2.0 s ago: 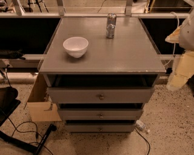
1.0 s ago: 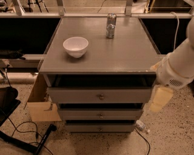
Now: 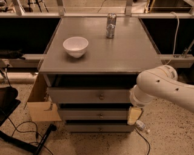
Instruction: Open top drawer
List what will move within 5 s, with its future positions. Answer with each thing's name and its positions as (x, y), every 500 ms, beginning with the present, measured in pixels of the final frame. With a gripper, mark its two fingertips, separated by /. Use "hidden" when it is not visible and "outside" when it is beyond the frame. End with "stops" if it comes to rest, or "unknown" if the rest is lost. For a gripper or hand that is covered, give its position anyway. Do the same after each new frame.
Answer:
robot gripper with yellow fingers: (131, 124)/(130, 91) (132, 121)/(132, 92) (135, 118)/(134, 89) (140, 117)/(138, 85) (146, 121)/(141, 82) (143, 120)/(139, 82) (137, 117)/(135, 81) (135, 115)/(133, 81) (132, 113)/(130, 81) (129, 108)/(128, 86) (129, 101)/(129, 90)

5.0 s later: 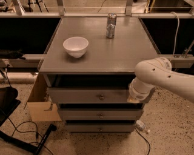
gray wooden drawer: (101, 90) (101, 91) (101, 91) (101, 92) (101, 93) (101, 94) (102, 95) (102, 96) (102, 97) (102, 99) (102, 100)
robot gripper with yellow fingers: (129, 101)/(129, 90) (129, 100)/(129, 91) (129, 100)/(129, 91) (129, 99)/(129, 91) (130, 99)/(130, 91) (130, 99)/(130, 93) (131, 101)/(131, 95) (132, 103)/(131, 96) (134, 104)/(132, 98) (135, 107)/(134, 103) (138, 111)/(137, 108)

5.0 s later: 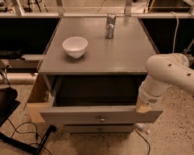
gray wooden drawer: (102, 100) (102, 100) (102, 100) (102, 100) (102, 100) (102, 100) (102, 100) (102, 101) (102, 103) (102, 106) (102, 110)
robot gripper with yellow fingers: (138, 111)/(137, 108) (154, 139)/(151, 134) (162, 153)/(158, 147) (159, 150)/(145, 126) (161, 148)/(135, 104) (151, 135)/(134, 97) (144, 128)/(135, 93) (143, 128)/(135, 96) (140, 128)/(135, 106) (139, 129)/(136, 115) (141, 134)/(138, 123)

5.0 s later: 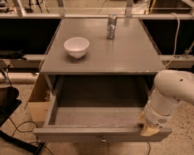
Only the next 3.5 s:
gray wooden drawer: (102, 110) (102, 111) (102, 112) (102, 113) (102, 113) (102, 114) (102, 115) (102, 115)
robot gripper with yellow fingers: (141, 134)/(138, 123) (141, 136)/(137, 124) (143, 139)/(139, 127) (144, 141)/(139, 129) (144, 141)/(139, 129) (146, 143)/(140, 130) (150, 149)/(141, 133) (161, 154)/(140, 123)

